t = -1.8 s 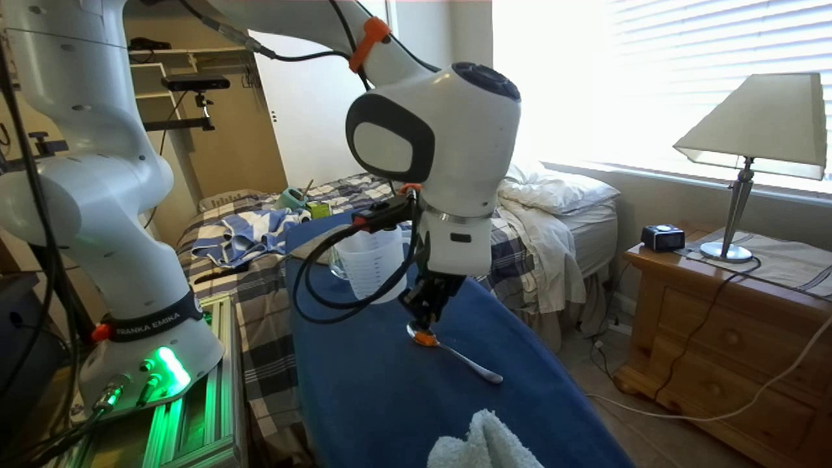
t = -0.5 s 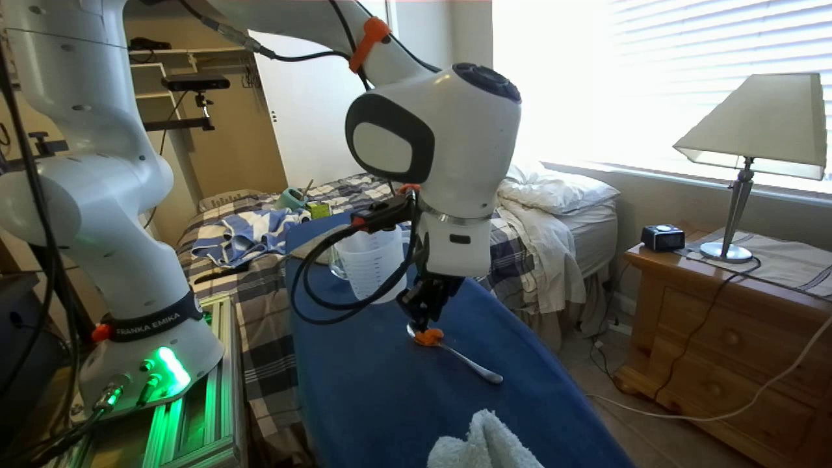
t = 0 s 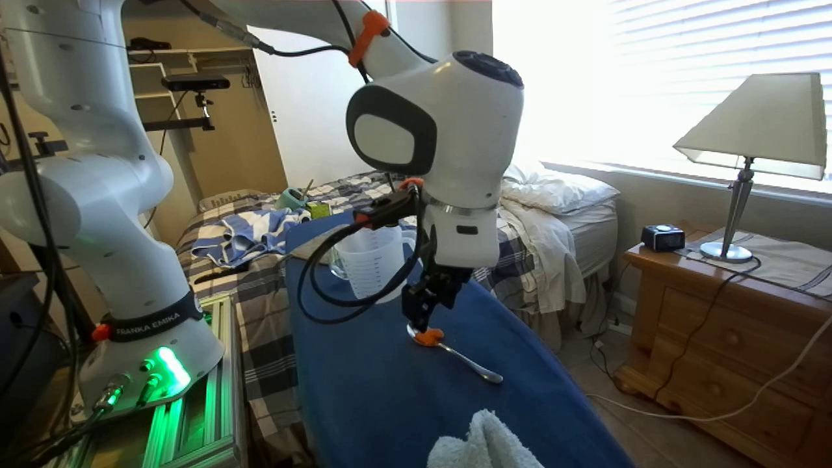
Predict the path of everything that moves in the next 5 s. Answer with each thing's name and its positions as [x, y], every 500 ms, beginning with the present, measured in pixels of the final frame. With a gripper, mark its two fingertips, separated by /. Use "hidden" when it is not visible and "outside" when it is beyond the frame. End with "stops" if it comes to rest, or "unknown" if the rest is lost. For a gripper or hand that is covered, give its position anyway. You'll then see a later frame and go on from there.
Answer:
metal spoon: [452, 352] [452, 352] [452, 352] [452, 352] [452, 351] [452, 351] [456, 343] [460, 322] [465, 288] [463, 245] [460, 216]
small orange piece: [429, 337] [429, 337] [429, 337] [427, 339] [424, 343] [422, 344] [425, 337] [431, 319] [438, 287] [436, 247] [433, 221]
gripper: [419, 329]/[443, 308] [438, 341]/[464, 305] [446, 359]/[458, 337] [449, 361]/[456, 348] [451, 359]/[455, 352] [453, 357]/[455, 354] [455, 353]/[456, 349] [461, 334]/[463, 331] [468, 297]/[469, 294] [465, 247]/[466, 245] [462, 222]/[463, 220]

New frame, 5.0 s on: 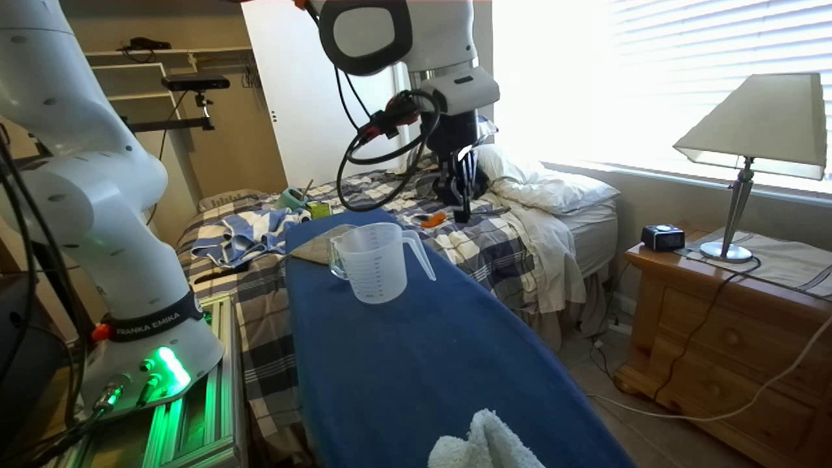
metal spoon: [460, 216] [430, 210] [402, 208] [398, 206] [400, 203] [403, 200] [405, 197] [444, 198] [466, 243] [459, 301] [440, 334]
small orange piece: [433, 221] [402, 217] [374, 214] [372, 213] [372, 236] [372, 264] [372, 293] stops
gripper: [462, 222]/[463, 220] [429, 219]/[430, 217] [402, 216]/[403, 214] [398, 212]/[398, 209] [402, 205]/[402, 201] [405, 203]/[404, 199] [409, 202]/[408, 199] [446, 190]/[446, 187] [478, 239]/[479, 235] [448, 325]/[451, 322] [428, 355]/[431, 352]

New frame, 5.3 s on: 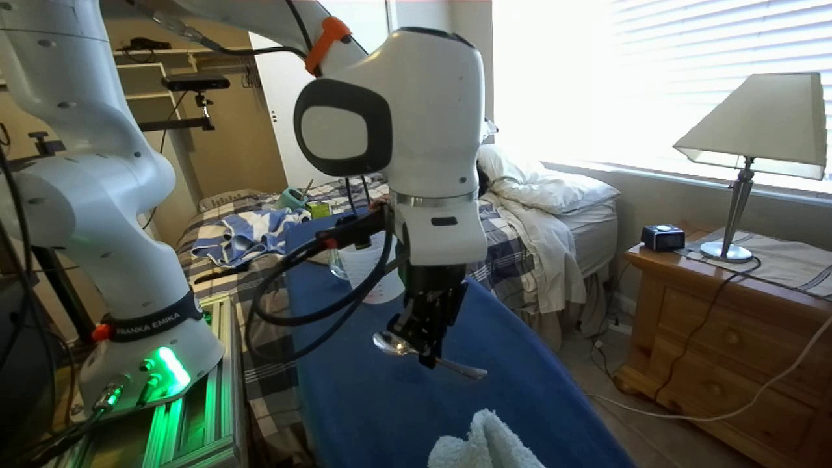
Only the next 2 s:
metal spoon: [428, 356] [427, 372] stops
gripper: [427, 364]/[430, 360] [425, 375]/[430, 368] [423, 374]/[447, 347] [439, 306]/[464, 274] [430, 239]/[451, 212]

